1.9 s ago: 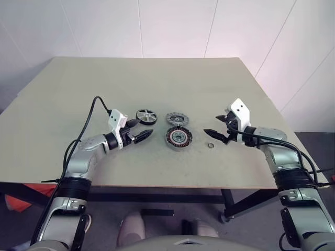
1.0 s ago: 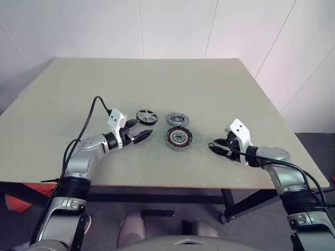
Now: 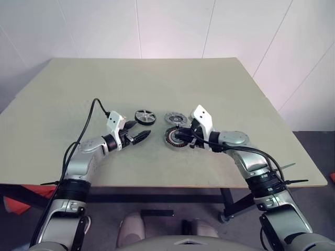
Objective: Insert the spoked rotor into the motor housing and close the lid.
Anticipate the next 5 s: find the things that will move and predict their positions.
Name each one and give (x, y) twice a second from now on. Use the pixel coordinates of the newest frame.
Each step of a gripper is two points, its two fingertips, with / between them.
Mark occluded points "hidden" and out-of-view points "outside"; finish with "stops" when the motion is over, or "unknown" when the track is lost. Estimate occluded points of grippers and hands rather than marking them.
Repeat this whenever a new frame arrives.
spoked rotor: (145, 117) (145, 117) (145, 117) (144, 117) (144, 118) (145, 117) (149, 117) (156, 115) (175, 118) (173, 119) (170, 120)
left gripper: (137, 122)/(151, 131) (137, 121)/(150, 131) (137, 121)/(150, 131) (136, 121)/(149, 130) (134, 120)/(149, 129) (140, 116)/(143, 117) (151, 111)/(154, 109) (156, 110)/(159, 107) (172, 113)/(175, 110) (173, 110)/(176, 108) (174, 108)/(176, 105)
right gripper: (175, 135)/(176, 132) (173, 138)/(176, 134) (172, 139)/(177, 131) (172, 138)/(175, 132) (173, 136)/(174, 133) (175, 117)/(176, 115) (176, 117)/(177, 115) (206, 106)/(207, 104) (242, 94)/(244, 93) (239, 94)/(241, 93) (236, 94)/(238, 93)

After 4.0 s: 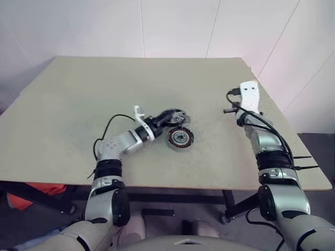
spoked rotor: (175, 118) (173, 119) (170, 120) (169, 117) (168, 114) (169, 112) (167, 120) (168, 123) (165, 123) stops
left gripper: (172, 113)/(175, 110) (173, 110)/(176, 108) (174, 108)/(176, 105) (174, 103)/(177, 101) (173, 101)/(175, 99) (173, 99)/(175, 97) (172, 108)/(174, 105) (183, 115)/(185, 109) (153, 99)/(156, 93) (138, 103)/(140, 99) (136, 108)/(137, 105)
right gripper: (242, 94)/(244, 93) (239, 94)/(241, 93) (236, 94)/(238, 93) (215, 102)/(216, 100) (199, 106)/(200, 104) (189, 108)/(190, 106) (191, 105)/(192, 104) (195, 103)/(196, 102) (186, 113)/(187, 111) (170, 118)/(175, 113) (164, 120)/(169, 115)

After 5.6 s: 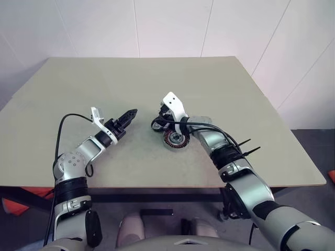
small metal bearing ring: (176, 138) (176, 138) (175, 137) (176, 138) hidden (179, 138) (180, 138) (182, 138) stops
spoked rotor: (162, 123) (164, 102) (175, 121) (181, 133) (181, 130) (176, 121) (165, 115) (168, 115) stops
round motor housing: (176, 139) (176, 139) (175, 139) (176, 139) (177, 139) (179, 139) (180, 139) (182, 139) stops
gray round lid: hidden (177, 119) (175, 119) (177, 119) (178, 119) (180, 119) (181, 119) (183, 120) stops
left gripper: (136, 112)/(137, 109) (138, 112)/(139, 109) (142, 112)/(144, 110) (146, 113)/(148, 111) (146, 113)/(147, 111) (146, 114)/(148, 111) (149, 112)/(150, 110) (158, 107)/(160, 104) (166, 111)/(170, 107) (170, 113)/(175, 110) (168, 112)/(170, 112)
right gripper: (159, 122)/(163, 118) (163, 97)/(164, 95) (169, 113)/(171, 111) (179, 127)/(181, 125) (179, 129)/(181, 126) (186, 116)/(187, 114) (191, 109)/(193, 107) (191, 105)/(192, 104) (195, 104)/(196, 103) (197, 103)/(199, 102) (198, 103)/(199, 102)

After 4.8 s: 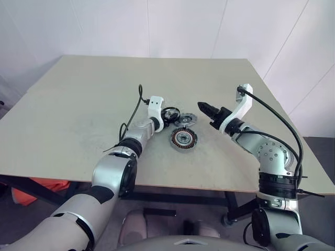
spoked rotor: (170, 115) (170, 115) (170, 115) (169, 114) (155, 99) (161, 90) (176, 91) (177, 92) stops
left gripper: (168, 112)/(171, 111) (167, 112)/(170, 113) (168, 113)/(170, 114) (167, 112)/(169, 113) (154, 97)/(156, 98) (158, 91)/(160, 92) (170, 94)/(173, 95) (172, 94)/(175, 95) stops
right gripper: (197, 103)/(199, 102) (198, 102)/(200, 101) (199, 102)/(200, 101) (199, 102)/(200, 101) (198, 104)/(199, 103) (198, 98)/(200, 96) (200, 86)/(202, 85) (188, 90)/(196, 88) (177, 94)/(190, 91) (178, 94)/(187, 91) (180, 94)/(183, 91)

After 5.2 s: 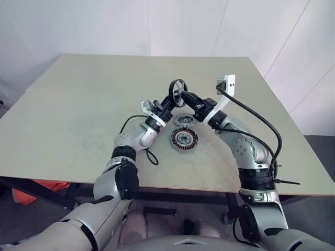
spoked rotor: (178, 93) (180, 95) (182, 116) (184, 136) (184, 136) (186, 136) (184, 138) (184, 138) (181, 138) stops
gray round lid: (186, 120) (186, 120) (186, 120) (186, 120) (186, 120) (186, 120) (185, 120) (185, 120) (181, 120) stops
left gripper: (173, 94)/(176, 96) (170, 90)/(177, 98) (159, 96)/(164, 103) (150, 101)/(152, 107) (151, 102)/(153, 109) (153, 107)/(155, 113) (153, 108)/(155, 115) (156, 109)/(156, 115) (151, 107)/(150, 112) (149, 110)/(148, 115) (146, 114)/(145, 119)
right gripper: (181, 94)/(183, 92) (182, 95)/(184, 93) (183, 116)/(185, 113) (185, 135)/(187, 132) (186, 136)/(188, 133) (187, 137)/(190, 132) (187, 140)/(193, 131) (189, 119)/(196, 112) (218, 119)/(222, 99) (205, 129)/(201, 114) (195, 139)/(187, 130)

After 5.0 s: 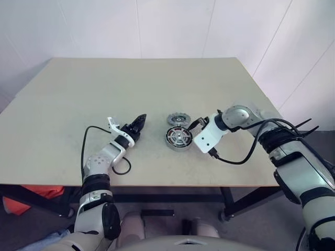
spoked rotor: (179, 136) (179, 132) (177, 129) (167, 128) (162, 129) (165, 129) (164, 129) (164, 129) (164, 129) (164, 130) hidden
round motor housing: (179, 138) (178, 134) (176, 130) (167, 130) (162, 130) (165, 130) stops
gray round lid: (178, 119) (186, 119) (196, 122) hidden (186, 126) (188, 126) (188, 127) (184, 123) (171, 117) (164, 127) (164, 127)
left gripper: (146, 114)/(145, 119) (146, 115)/(145, 119) (145, 116)/(144, 120) (145, 116)/(144, 120) (145, 116)/(144, 120) (148, 116)/(147, 120) (153, 118)/(152, 122) (152, 119)/(150, 122) (147, 119)/(146, 122) (132, 116)/(130, 119) (135, 117)/(134, 120)
right gripper: (195, 139)/(187, 130) (192, 137)/(192, 126) (188, 135)/(193, 123) (177, 137)/(181, 125) (173, 132)/(176, 122) (188, 115)/(187, 111) (197, 137)/(190, 126) (187, 126)/(181, 115) (174, 110)/(168, 101) (164, 113)/(162, 108) (159, 122)/(165, 113)

